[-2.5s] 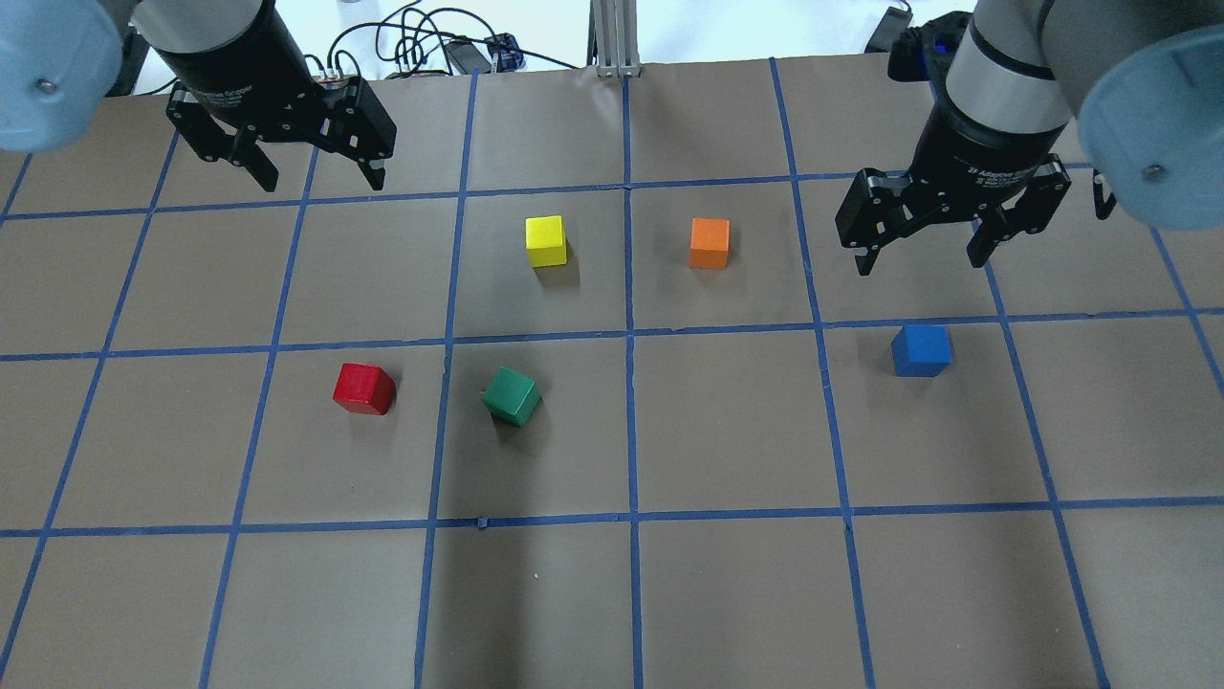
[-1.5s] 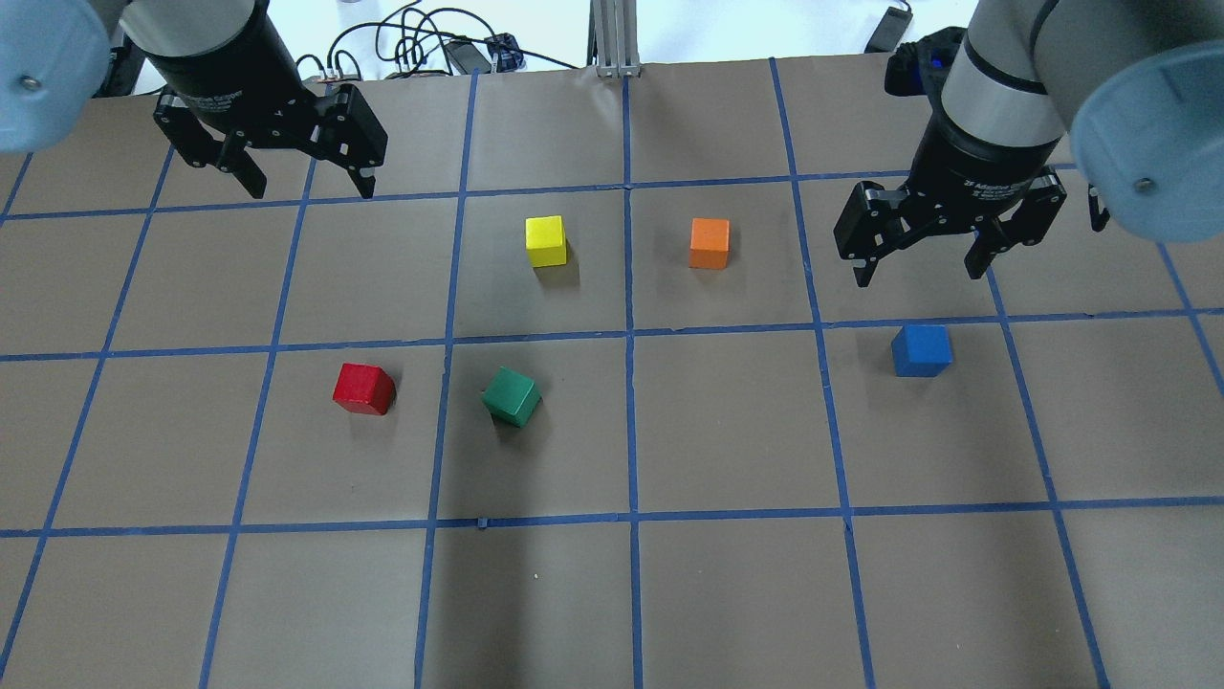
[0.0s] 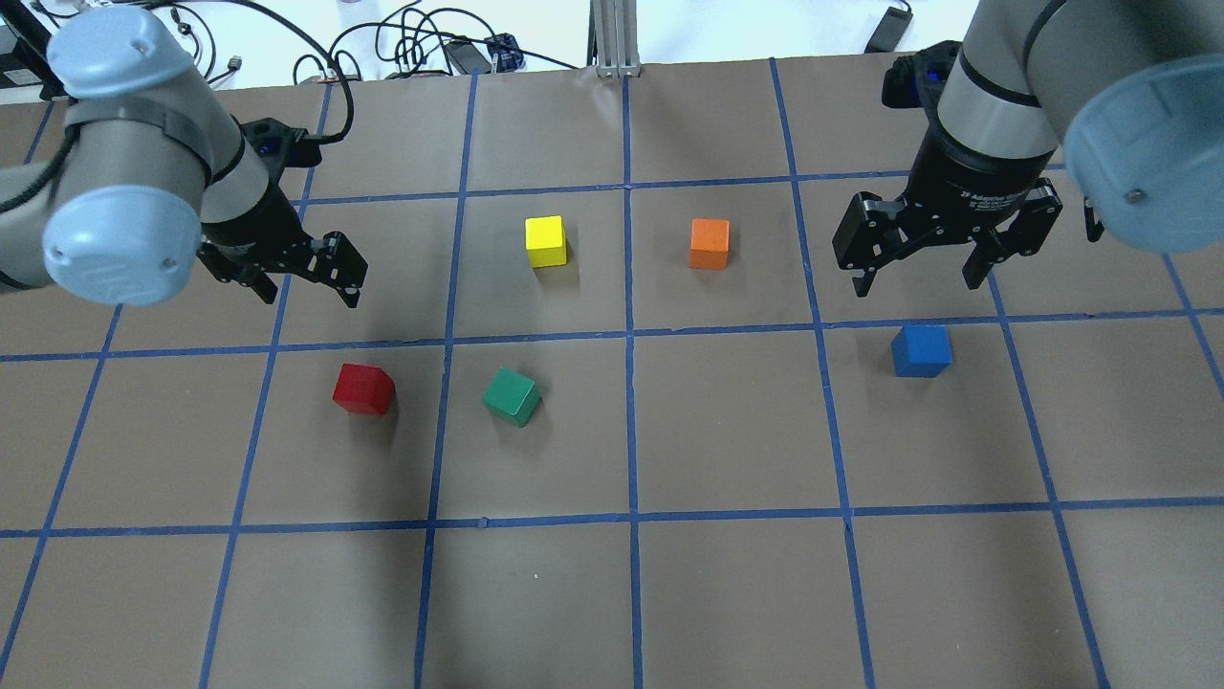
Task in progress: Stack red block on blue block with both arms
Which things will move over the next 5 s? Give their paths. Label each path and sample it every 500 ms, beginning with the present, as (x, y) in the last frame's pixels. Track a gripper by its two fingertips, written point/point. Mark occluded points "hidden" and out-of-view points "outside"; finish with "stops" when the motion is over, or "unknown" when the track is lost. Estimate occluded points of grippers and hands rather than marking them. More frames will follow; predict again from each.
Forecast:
red block: (363, 389) (363, 389) (363, 389) (361, 391) (400, 355) (456, 304) (546, 277) (611, 280) (625, 307) (630, 316) (633, 320)
robot's left gripper: (276, 298)/(352, 301) (315, 351)/(380, 362) (328, 381)/(388, 395) (340, 394)/(393, 406) (369, 372)/(405, 376) (440, 317)/(479, 314) (534, 279)/(575, 275) (594, 284)/(634, 280) (608, 312)/(647, 308) (610, 319)/(653, 316) (558, 264)/(627, 253)

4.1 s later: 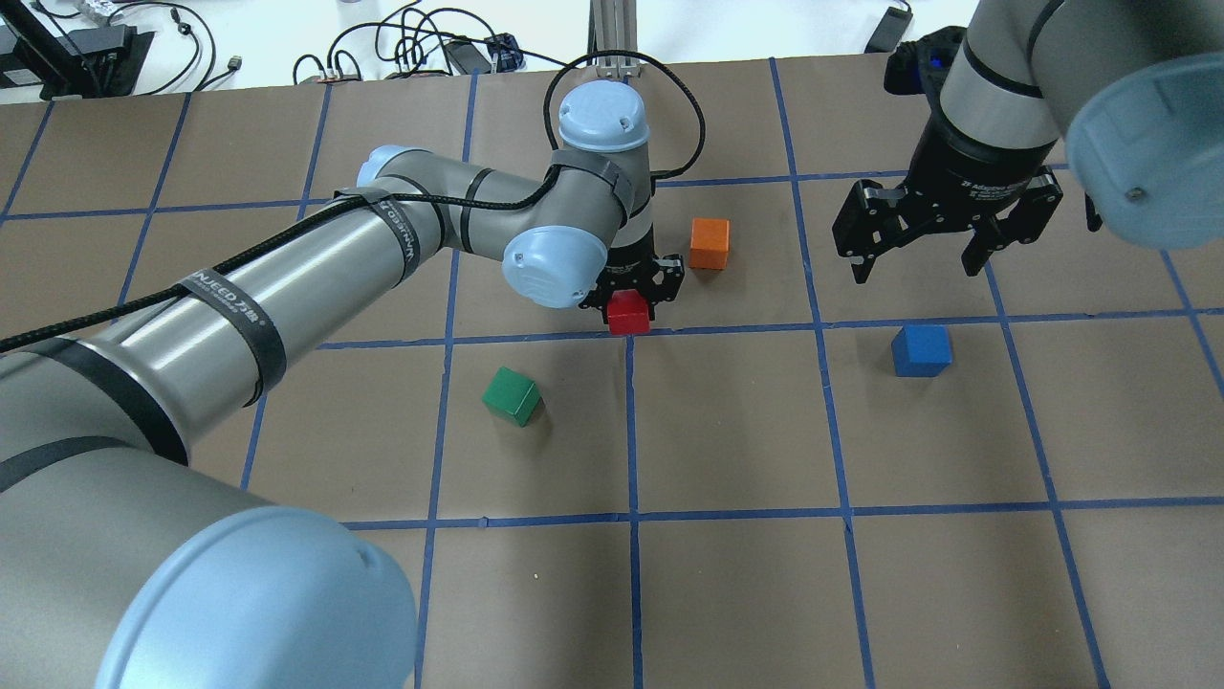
robot's left gripper: (609, 317)/(648, 313) (606, 313)/(657, 308) (540, 251)/(610, 239) (407, 198)/(487, 192) (293, 185)/(385, 185) (260, 198)/(356, 202) (259, 203)/(355, 206) stops
robot's right gripper: (862, 275)/(964, 268) (863, 277)/(964, 270) (857, 277)/(957, 271) (819, 238)/(910, 232) (694, 251)/(770, 236) (629, 293)/(696, 273) (616, 322)/(680, 302) (612, 338)/(675, 319) (604, 341)/(665, 324) (615, 341)/(652, 330) (621, 312)/(660, 301)

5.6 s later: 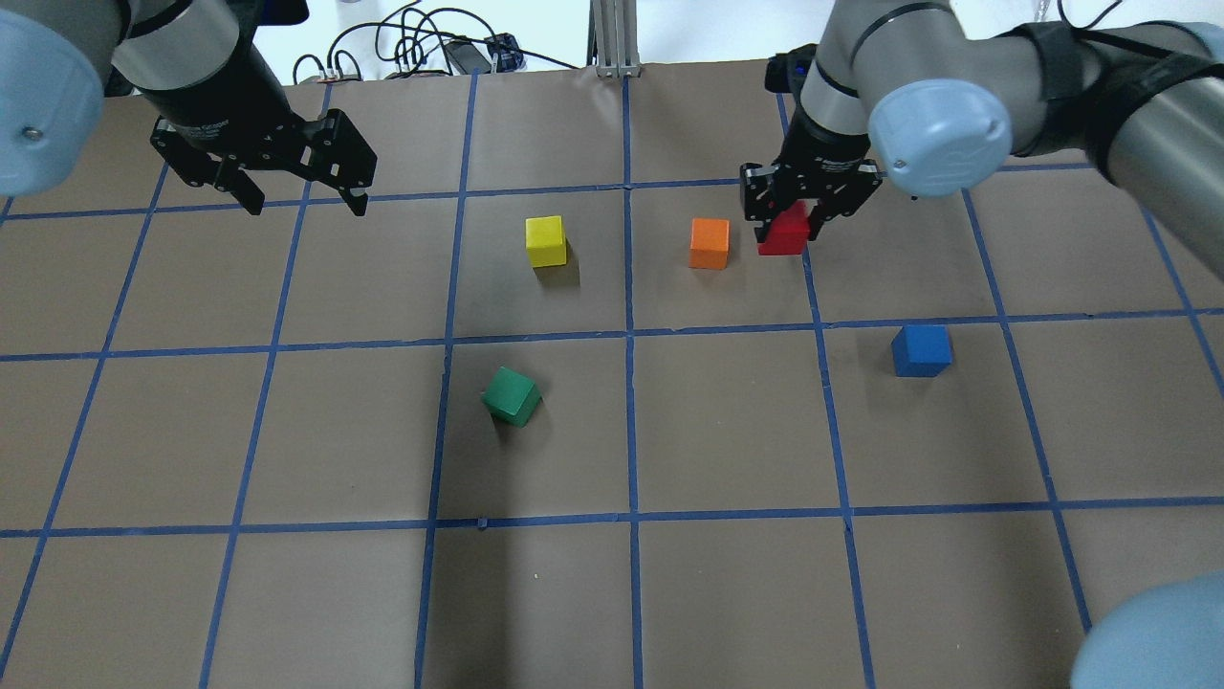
red block: (782, 230) (862, 266) (935, 299) (937, 310) (938, 320) (938, 325) stops
robot's right gripper: (759, 238)/(804, 236) (882, 265)/(929, 262) (917, 303)/(963, 300) (936, 317)/(981, 313) (928, 328)/(972, 325) (924, 327)/(968, 324) (920, 343)/(964, 340) (919, 343)/(969, 339) (920, 323)/(993, 316) (947, 254)/(1030, 249) (892, 224)/(984, 215)

